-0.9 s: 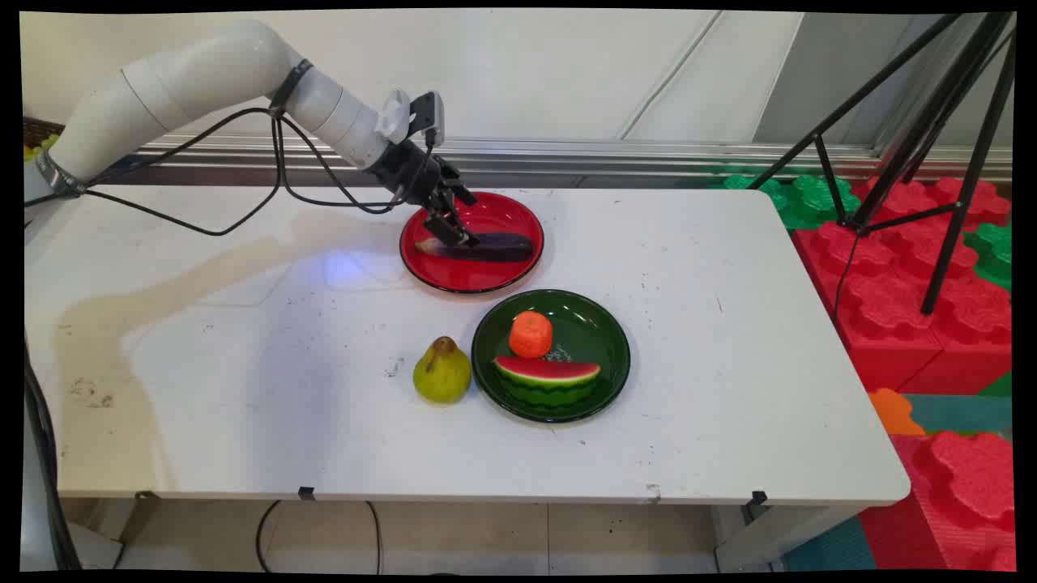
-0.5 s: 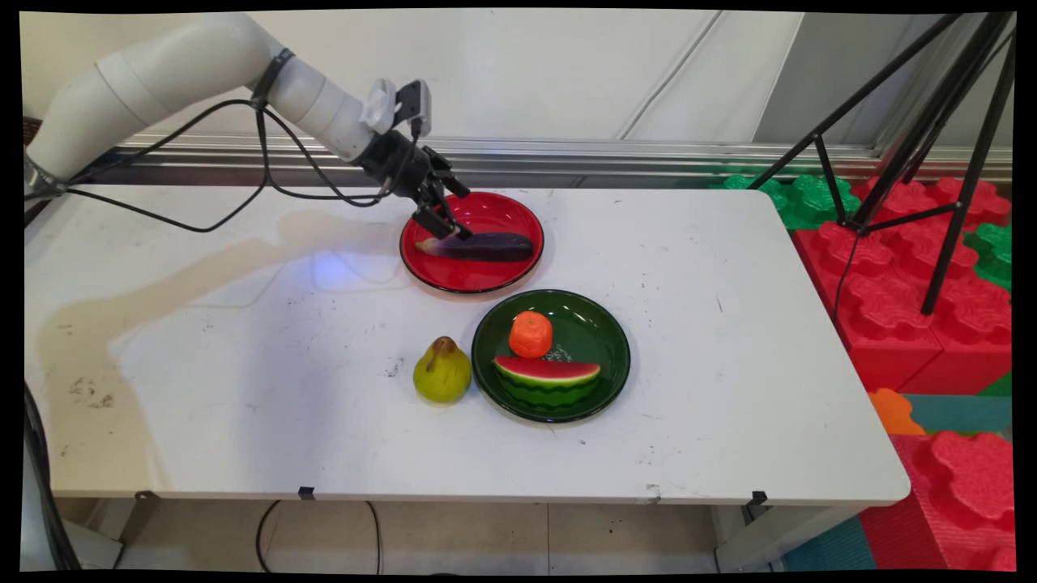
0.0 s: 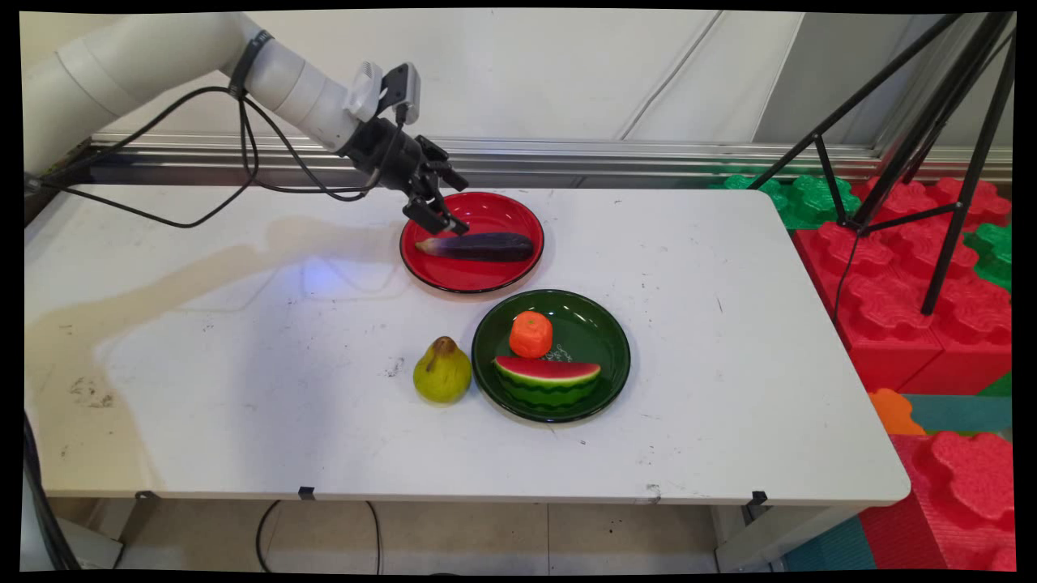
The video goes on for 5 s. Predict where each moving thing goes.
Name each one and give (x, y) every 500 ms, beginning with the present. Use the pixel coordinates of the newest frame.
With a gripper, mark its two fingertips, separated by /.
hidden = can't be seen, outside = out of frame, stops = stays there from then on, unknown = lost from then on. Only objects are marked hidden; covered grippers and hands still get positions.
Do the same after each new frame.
orange tangerine: (531, 335) (531, 335) (531, 335) (531, 335) (531, 335) (531, 335) (532, 336) (533, 335) (535, 327) (536, 310) (527, 286)
robot gripper: (463, 230)/(467, 188) (476, 250)/(480, 201) (495, 286)/(501, 236) (514, 322)/(522, 270) (520, 335)/(527, 284) (525, 346)/(532, 296) (527, 350)/(534, 306) (533, 345)/(537, 313) (535, 336)/(539, 305) (536, 320)/(540, 289) (527, 295)/(534, 263)

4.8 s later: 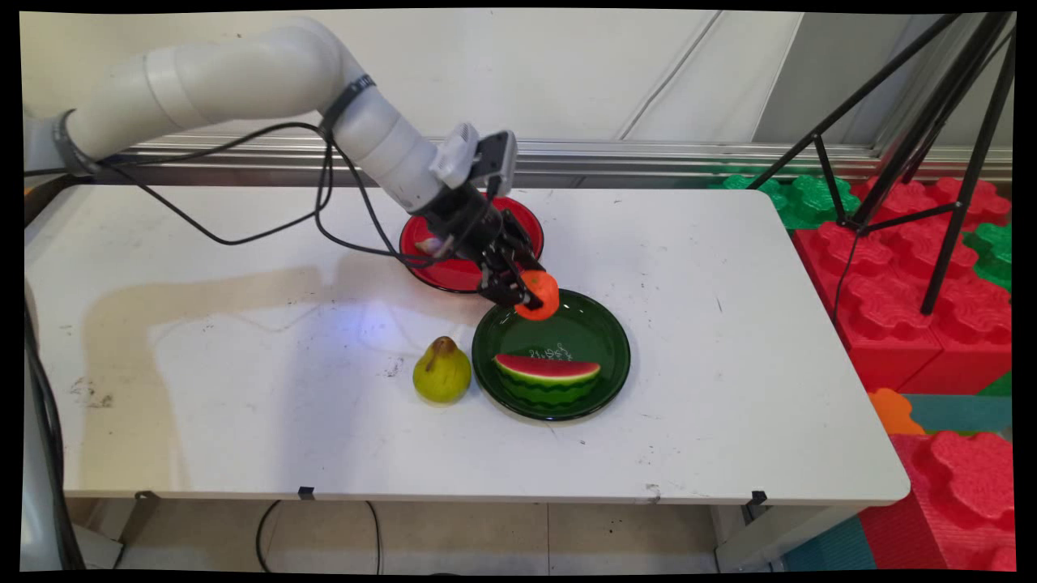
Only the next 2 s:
orange tangerine: (536, 295) (514, 272) (469, 267) (423, 269) (381, 283)
robot gripper: (536, 304)/(541, 272) (514, 282)/(523, 249) (466, 276)/(476, 245) (419, 279)/(430, 247) (376, 295)/(389, 261)

